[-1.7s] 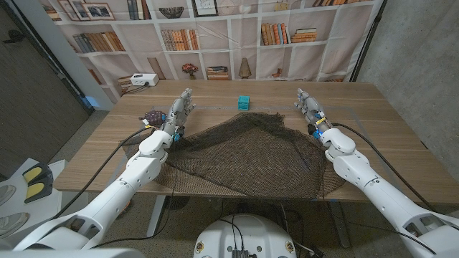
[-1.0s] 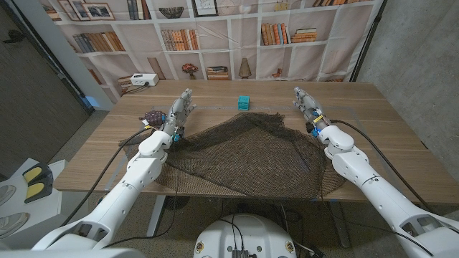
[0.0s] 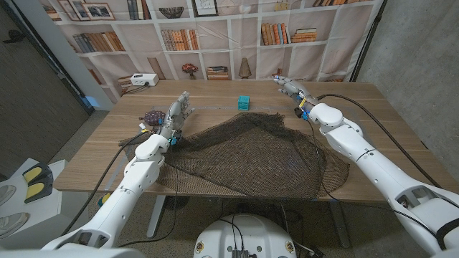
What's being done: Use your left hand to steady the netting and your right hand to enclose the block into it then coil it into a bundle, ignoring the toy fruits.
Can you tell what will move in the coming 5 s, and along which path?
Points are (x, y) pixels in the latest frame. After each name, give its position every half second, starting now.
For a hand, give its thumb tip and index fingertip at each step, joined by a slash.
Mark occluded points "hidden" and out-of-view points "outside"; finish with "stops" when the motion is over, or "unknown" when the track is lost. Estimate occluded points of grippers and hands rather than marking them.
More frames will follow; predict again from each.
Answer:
left robot hand: (194, 109)/(188, 92) (194, 111)/(187, 94) (194, 113)/(186, 95) (193, 114)/(185, 96) (193, 116)/(184, 98) (191, 117)/(182, 98) (189, 117)/(180, 99) (188, 118)/(178, 100) stops
right robot hand: (278, 90)/(273, 76) (270, 89)/(263, 77) (261, 88)/(253, 78) (248, 87)/(248, 79) (246, 90)/(245, 80) (244, 93)/(245, 84) (242, 96)/(245, 87) (241, 99)/(244, 90) (241, 101)/(243, 94) (240, 104)/(243, 97) (242, 105)/(244, 99)

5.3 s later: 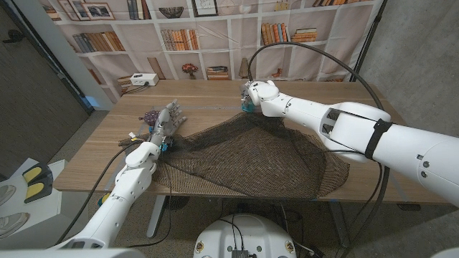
teal block: (247, 105) (246, 95) (251, 90) (256, 91) (261, 96) (265, 102) (265, 110) (261, 118) (257, 125) (255, 132) (253, 138)
left robot hand: (186, 118)/(176, 100) (188, 117)/(179, 99) (190, 116)/(182, 98) (194, 114)/(187, 95) (197, 113)/(191, 95) (200, 111)/(194, 93) (202, 110)/(196, 91) stops
right robot hand: (244, 105)/(245, 99) (242, 95)/(244, 89) (249, 90)/(247, 84) (253, 92)/(252, 83) (258, 96)/(257, 87) (262, 102)/(260, 93) (263, 110)/(259, 100) (259, 119)/(255, 107) (255, 126)/(251, 115) (253, 133)/(248, 122) (251, 139)/(247, 128)

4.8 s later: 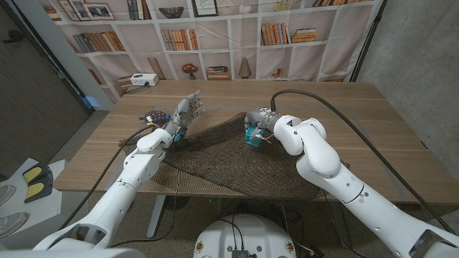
left robot hand: (205, 110)/(199, 90) (204, 111)/(198, 91) (204, 111)/(198, 91) (204, 111)/(198, 91) (206, 110)/(200, 91) (204, 108)/(198, 88) (196, 105)/(190, 83) (181, 101)/(175, 79) (173, 98)/(165, 75) (172, 96)/(162, 73) (171, 97)/(161, 74)
right robot hand: (251, 138)/(247, 127) (251, 141)/(247, 131) (252, 143)/(247, 133) (253, 144)/(247, 134) (252, 144)/(248, 130) (243, 140)/(243, 123) (232, 138)/(230, 119) (220, 144)/(216, 123) (211, 148)/(204, 127) (202, 152)/(192, 131) (197, 155)/(185, 135)

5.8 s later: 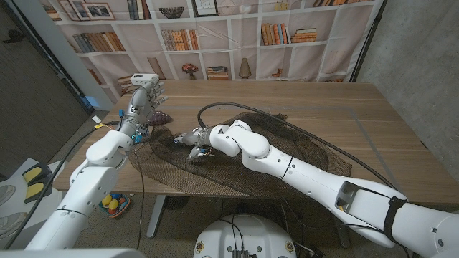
teal block: hidden (257, 143) (257, 143) (257, 142) (259, 142) (260, 143) (261, 143) (262, 141) (263, 141) stops
black mesh netting: (242, 158) (242, 158) (243, 158) (245, 158) (250, 156) (257, 155) (264, 153) (269, 151) (274, 149) (278, 151) (281, 154)
left robot hand: (169, 97)/(158, 75) (168, 97)/(158, 75) (169, 97)/(159, 75) (171, 97)/(162, 75) (174, 96)/(165, 74) (177, 94)/(169, 72) (181, 92)/(174, 70) (184, 91)/(177, 69) (187, 89)/(181, 67) (190, 89)/(185, 66) (193, 89)/(189, 66)
right robot hand: (189, 159)/(174, 140) (191, 159)/(179, 142) (194, 153)/(185, 142) (196, 145)/(191, 141) (203, 133)/(200, 131) (216, 122)/(213, 119) (232, 113)/(228, 108) (244, 106)/(239, 100) (257, 104)/(252, 98) (273, 108)/(268, 101) (288, 114)/(283, 107)

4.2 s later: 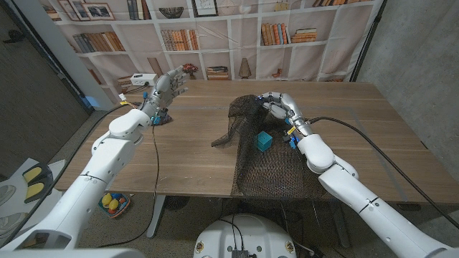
teal block: (263, 141) (265, 141) (267, 141) (271, 142) (272, 142) (273, 142) stops
black mesh netting: (275, 149) (279, 152) (283, 156) (285, 158) (286, 159) stops
left robot hand: (188, 89)/(183, 66) (191, 89)/(187, 66) (193, 89)/(190, 66) (195, 88)/(192, 66) (197, 87)/(194, 65) (198, 86)/(195, 65) (199, 87)/(196, 66) (200, 89)/(196, 68) stops
right robot hand: (263, 105)/(258, 98) (279, 110)/(274, 103) (293, 117)/(288, 111) (301, 124)/(295, 119) (305, 130)/(299, 123) (307, 134)/(304, 124) (312, 128)/(315, 119) (316, 123)/(326, 114) (318, 117)/(333, 108) (304, 119)/(318, 110) (309, 128)/(326, 119)

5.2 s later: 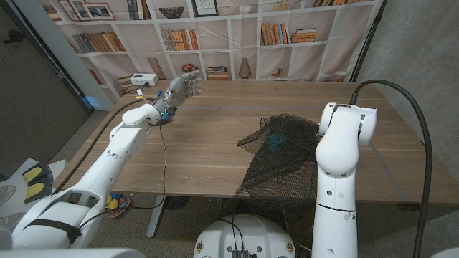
black mesh netting: (289, 161) (289, 161) (289, 161) (289, 161) (289, 161) (289, 161) (289, 161) (289, 161) (293, 161) (298, 161) (301, 158)
right robot hand: (316, 133)/(335, 125) (340, 139)/(369, 141) (335, 142)/(366, 148) (330, 145)/(361, 152) (328, 147)/(358, 156) (327, 149)/(360, 161) (324, 150)/(360, 165) (321, 153)/(355, 167) (319, 154)/(349, 165) (322, 154)/(347, 156) (332, 149)/(348, 143)

